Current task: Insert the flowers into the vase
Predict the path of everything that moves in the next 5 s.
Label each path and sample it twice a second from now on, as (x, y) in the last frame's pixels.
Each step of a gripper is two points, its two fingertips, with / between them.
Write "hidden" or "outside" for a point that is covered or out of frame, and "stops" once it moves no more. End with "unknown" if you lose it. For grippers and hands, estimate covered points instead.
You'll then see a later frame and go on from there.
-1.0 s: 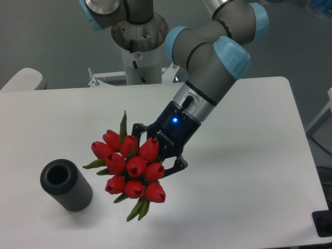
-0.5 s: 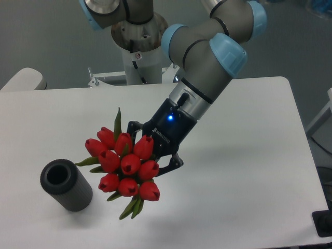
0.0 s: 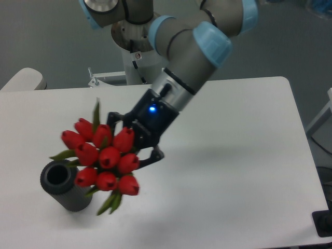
red tulip bouquet: (103, 159) (72, 151) (31, 147) (7, 147) (7, 147) (10, 148) (15, 149) (21, 151) (29, 160) (36, 169) (39, 172)
gripper: (115, 175)/(103, 164) (88, 168)/(75, 157) (33, 160)/(21, 146) (12, 165)/(3, 151) (14, 165)/(5, 151) (20, 166)/(12, 153) (26, 166)/(19, 153) (38, 170)/(32, 158) (48, 177)/(42, 165) (58, 183)/(49, 165) (68, 186)/(53, 157)

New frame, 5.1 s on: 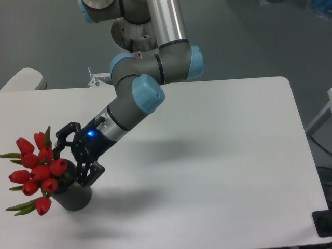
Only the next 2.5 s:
gripper: (68, 186)/(53, 156) (83, 184)/(67, 155) (136, 182)/(118, 158) (198, 180)/(173, 160) (221, 174)/(197, 150) (218, 171)/(195, 147)

